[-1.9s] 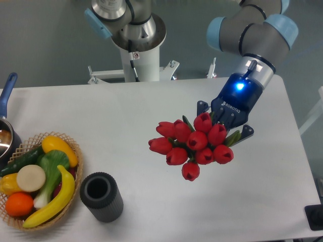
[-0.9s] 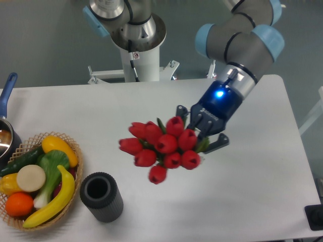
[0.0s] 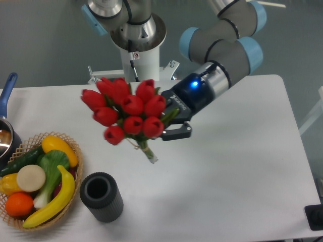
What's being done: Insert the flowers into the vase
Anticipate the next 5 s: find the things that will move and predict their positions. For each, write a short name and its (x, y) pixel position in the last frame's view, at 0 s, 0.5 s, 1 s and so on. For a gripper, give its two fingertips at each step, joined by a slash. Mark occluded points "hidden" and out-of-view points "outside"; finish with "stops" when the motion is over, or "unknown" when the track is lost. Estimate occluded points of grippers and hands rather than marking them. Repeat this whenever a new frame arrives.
red tulip bouquet: (129, 114) (82, 113) (65, 123) (60, 130) (63, 138) (66, 142) (69, 147) (74, 155) (81, 165) (87, 173) (92, 178)
gripper: (139, 141)/(130, 132) (95, 143)/(89, 132) (76, 154)/(71, 143) (74, 158)/(70, 149) (67, 165)/(64, 156) (70, 171)/(68, 162) (73, 172)/(70, 164) (77, 176)/(74, 168) (83, 182)/(80, 174) (88, 189)/(85, 181) (93, 193)/(90, 185)

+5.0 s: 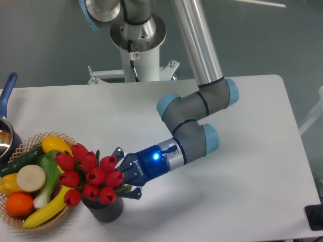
red tulip bouquet: (92, 178) (93, 179) (94, 179) (99, 177) (107, 175) (105, 175) (96, 177) (87, 179) (83, 177) (80, 174) (80, 174)
gripper: (93, 193)/(90, 185) (96, 192)/(93, 185) (96, 192)/(93, 184) (97, 194)/(92, 181) (98, 195)/(91, 180) (100, 198)/(91, 176) (101, 197)/(90, 172) (105, 199)/(91, 167) (117, 198)/(101, 168) (142, 186)/(122, 160) (188, 145)/(160, 130)

